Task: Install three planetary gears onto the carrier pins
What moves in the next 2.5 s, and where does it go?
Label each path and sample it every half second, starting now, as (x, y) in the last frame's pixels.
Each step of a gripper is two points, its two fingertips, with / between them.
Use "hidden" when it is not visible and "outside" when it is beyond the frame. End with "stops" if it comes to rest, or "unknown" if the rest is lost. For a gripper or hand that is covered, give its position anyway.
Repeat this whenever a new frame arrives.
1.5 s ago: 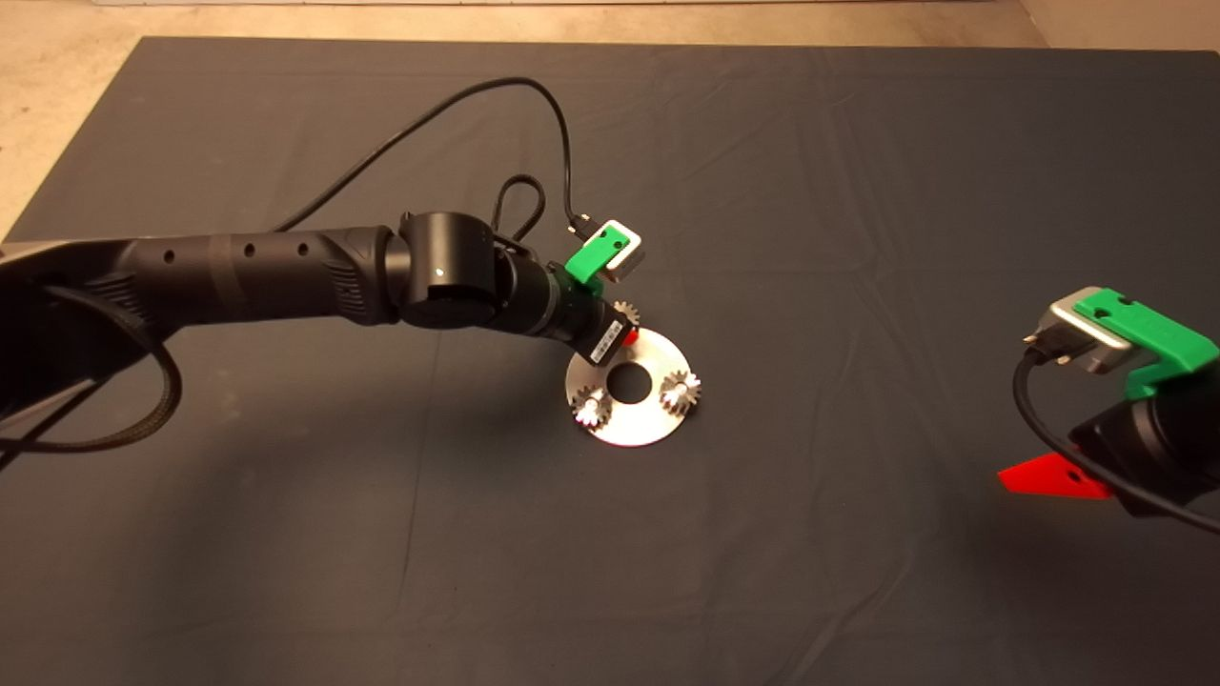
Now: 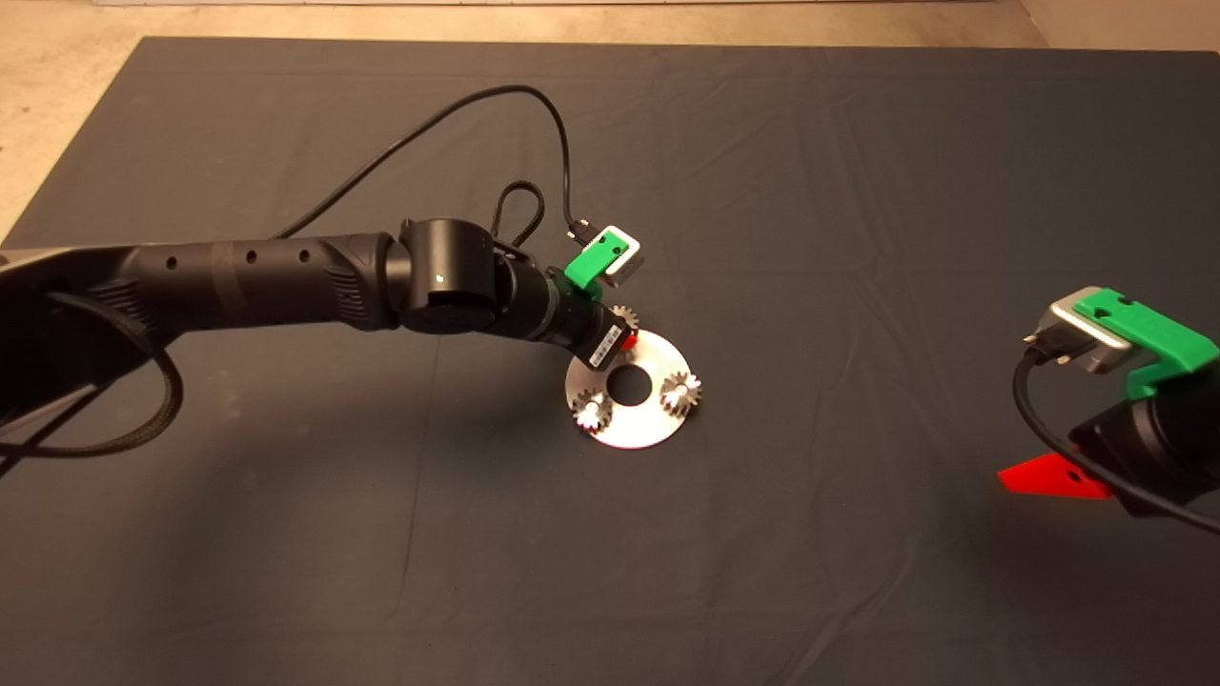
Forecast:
robot's left gripper: (612, 328)/(627, 340) (610, 326)/(629, 342) (607, 328)/(632, 347) (573, 340)/(599, 363) (337, 427)/(372, 455) (199, 589)/(254, 603)
robot's right gripper: (1010, 474)/(1072, 441) (1011, 474)/(1073, 441) (1011, 474)/(1073, 441) (1016, 472)/(1078, 439) (1017, 440)/(1074, 401) (1094, 456)/(1162, 428)

